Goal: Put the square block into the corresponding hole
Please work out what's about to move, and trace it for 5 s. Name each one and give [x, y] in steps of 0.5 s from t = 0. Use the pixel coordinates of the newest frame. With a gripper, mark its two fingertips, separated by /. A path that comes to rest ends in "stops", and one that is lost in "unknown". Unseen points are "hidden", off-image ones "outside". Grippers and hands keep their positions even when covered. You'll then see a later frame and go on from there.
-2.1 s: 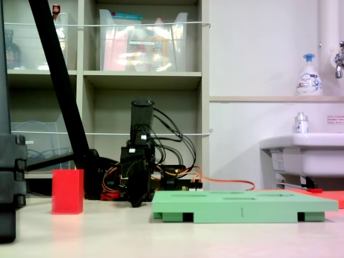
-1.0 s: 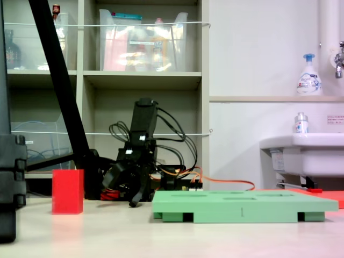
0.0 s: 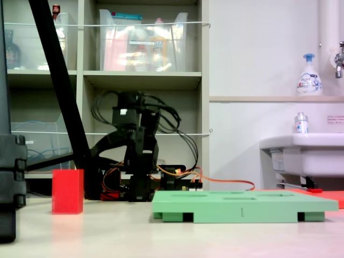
gripper: [123, 172]/[136, 172] [121, 164]/[130, 164] [113, 162]/[112, 164] [102, 163]/[95, 165] [101, 162]/[97, 161] [101, 164]/[100, 164] [100, 170]/[99, 175] [100, 176]/[99, 182] [102, 185]/[100, 193] [100, 191]/[98, 195] [101, 194]/[99, 197]

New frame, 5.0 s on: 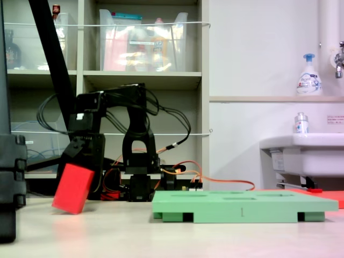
red square block: [73, 189] [73, 189] [71, 182] [78, 158] [98, 130] [125, 108] [154, 102] [174, 112] [184, 118] [202, 113] [222, 120]
gripper: [101, 194]/[99, 197] [101, 193]/[99, 197] [100, 188]/[98, 191] [105, 173]/[104, 173] [111, 146]/[116, 140] [126, 138]/[140, 129] [142, 134]/[163, 125] [155, 142]/[179, 136] [161, 144]/[188, 137] [177, 144]/[206, 136] [188, 150]/[218, 141]

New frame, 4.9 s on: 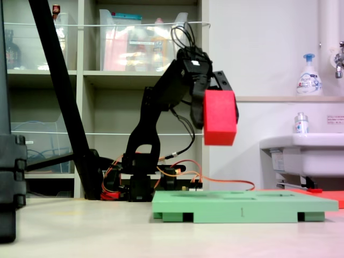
red square block: [220, 118] [229, 128] [231, 142] [232, 149] [234, 157] [237, 166] [239, 175] [240, 183] [241, 190] [240, 193] [240, 195]
gripper: [188, 148]/[217, 139] [195, 155]/[224, 147] [196, 166]/[226, 160] [196, 169]/[226, 164] [198, 174]/[228, 169] [199, 183]/[230, 180] [202, 191]/[232, 188] [203, 198]/[234, 195] [202, 203]/[233, 201] [195, 204]/[238, 201] [181, 187]/[240, 180]

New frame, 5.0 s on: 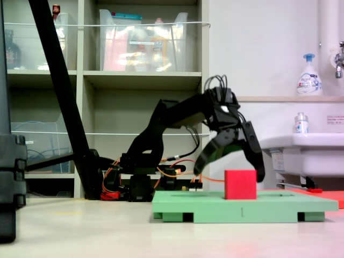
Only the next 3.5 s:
gripper: [181, 187]/[240, 180] [171, 137]/[226, 121] [141, 96]/[161, 61] [133, 175]/[140, 155] [138, 228]/[137, 207] [140, 231]/[138, 217] stops

